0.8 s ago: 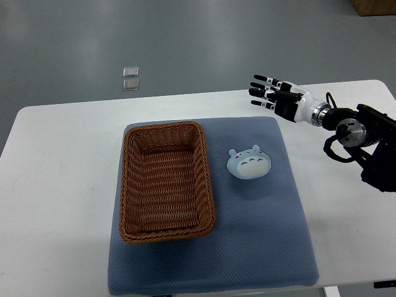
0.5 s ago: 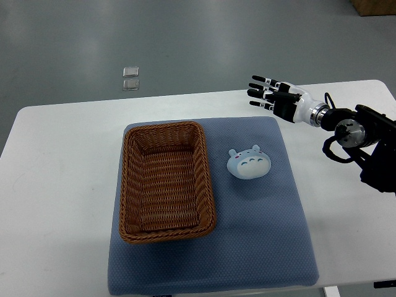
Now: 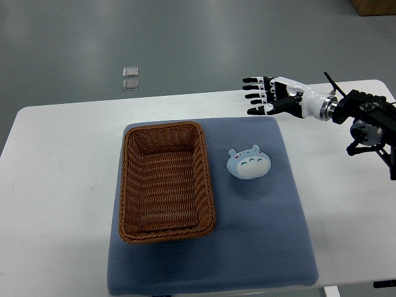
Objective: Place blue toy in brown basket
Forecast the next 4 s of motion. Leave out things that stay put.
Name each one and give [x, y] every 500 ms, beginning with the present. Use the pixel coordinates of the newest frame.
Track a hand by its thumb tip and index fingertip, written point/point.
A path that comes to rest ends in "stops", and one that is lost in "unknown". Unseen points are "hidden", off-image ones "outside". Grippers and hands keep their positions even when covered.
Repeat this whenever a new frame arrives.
light blue plush toy: [249, 165] [249, 165] [249, 166] [249, 167] [238, 153] [201, 133] [161, 154] [147, 170] [148, 173]
white and black robot hand: [248, 112]/[243, 80] [262, 163]/[234, 128] [257, 166]/[237, 140] [252, 169]/[239, 152] [239, 153]/[228, 139] [204, 133]/[190, 120] [165, 158]/[148, 143] [163, 160]/[142, 129] [202, 125]/[192, 92]

